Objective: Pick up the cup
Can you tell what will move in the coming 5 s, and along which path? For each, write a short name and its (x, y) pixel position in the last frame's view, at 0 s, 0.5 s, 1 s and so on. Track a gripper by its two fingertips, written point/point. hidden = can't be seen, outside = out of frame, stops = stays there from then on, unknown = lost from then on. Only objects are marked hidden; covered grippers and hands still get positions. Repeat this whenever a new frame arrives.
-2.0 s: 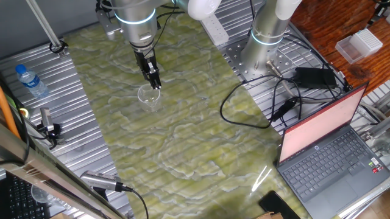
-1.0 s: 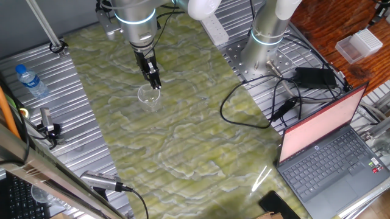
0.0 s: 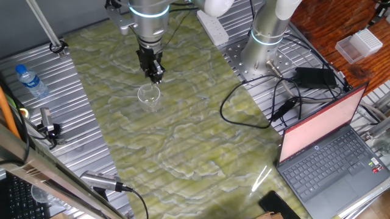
gripper: (155, 85)/(147, 76) (151, 82)/(150, 81) (151, 83)/(151, 83) (151, 84)/(150, 84) (152, 88)/(150, 86) (154, 93)/(146, 82) (152, 98)/(137, 78) (148, 101)/(134, 83) (147, 105)/(132, 87) (147, 105)/(132, 87) (149, 106)/(133, 90)

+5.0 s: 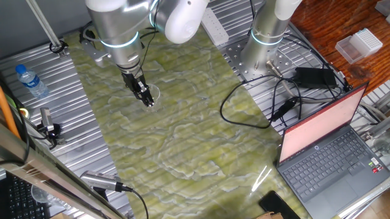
clear plastic cup: (150, 98) (150, 98) (150, 98) (150, 98) (150, 98) (150, 98) (150, 98) (150, 98) (150, 97) (149, 94) (149, 90)
gripper: (149, 106)/(133, 90) (151, 106)/(136, 90) (155, 108)/(139, 92) (156, 109)/(140, 93) (155, 109)/(141, 94) (155, 109)/(141, 94) (155, 109)/(141, 94) (155, 109)/(141, 94) (155, 109)/(141, 94) (154, 101)/(140, 86) (154, 101)/(140, 86)

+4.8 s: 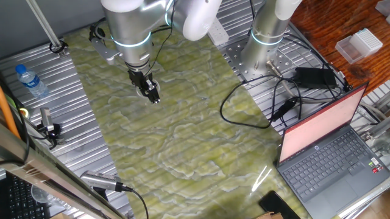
clear plastic cup: (149, 92) (149, 88) (151, 84) (152, 78) (153, 72) (153, 69) (154, 69) (153, 70) (152, 70) (155, 64) (157, 58)
gripper: (153, 102)/(139, 87) (154, 98)/(140, 83) (155, 94)/(142, 78) (156, 90)/(143, 72) (157, 84)/(143, 67) (157, 81)/(144, 63) (158, 80)/(144, 63) (158, 80)/(142, 64) (158, 80)/(142, 64) (160, 76)/(143, 61) (165, 65)/(148, 50)

